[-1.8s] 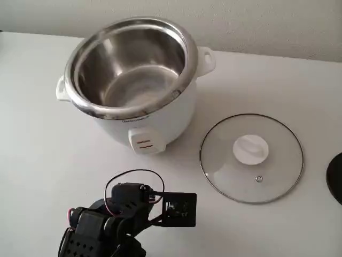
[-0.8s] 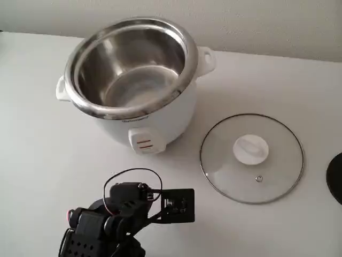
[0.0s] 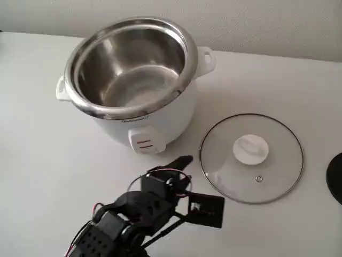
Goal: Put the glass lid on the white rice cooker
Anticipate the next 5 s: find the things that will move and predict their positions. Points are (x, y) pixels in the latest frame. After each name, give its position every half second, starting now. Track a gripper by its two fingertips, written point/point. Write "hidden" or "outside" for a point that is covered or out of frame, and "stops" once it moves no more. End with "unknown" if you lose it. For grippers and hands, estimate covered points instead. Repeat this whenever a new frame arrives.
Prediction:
glass lid with white handle: (252, 158) (252, 158) (252, 158) (252, 158) (252, 158) (267, 156) (283, 146) (253, 111) (172, 73) (146, 65) (137, 63)
gripper: (190, 176)/(192, 161) (222, 160)/(225, 145) (243, 149)/(246, 134) (254, 142)/(258, 128) (260, 136)/(260, 136) (265, 134)/(265, 134) (294, 111)/(294, 111) (261, 58)/(261, 58) (157, 26)/(157, 26) (102, 3)/(102, 3) (108, 17)/(108, 17)

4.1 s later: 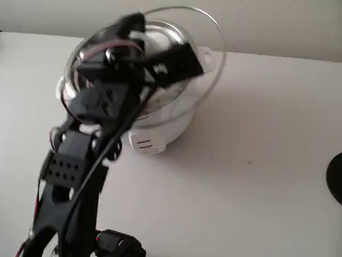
glass lid with white handle: (153, 66) (144, 65) (135, 63) (128, 62) stops
gripper: (142, 14)/(142, 14) (101, 9)/(101, 9) (108, 15)/(108, 15) (112, 15)/(112, 15) (116, 22)/(115, 20) (145, 61)/(142, 54) (179, 107)/(179, 107) (173, 179)/(173, 179) (169, 186)/(169, 186) stops

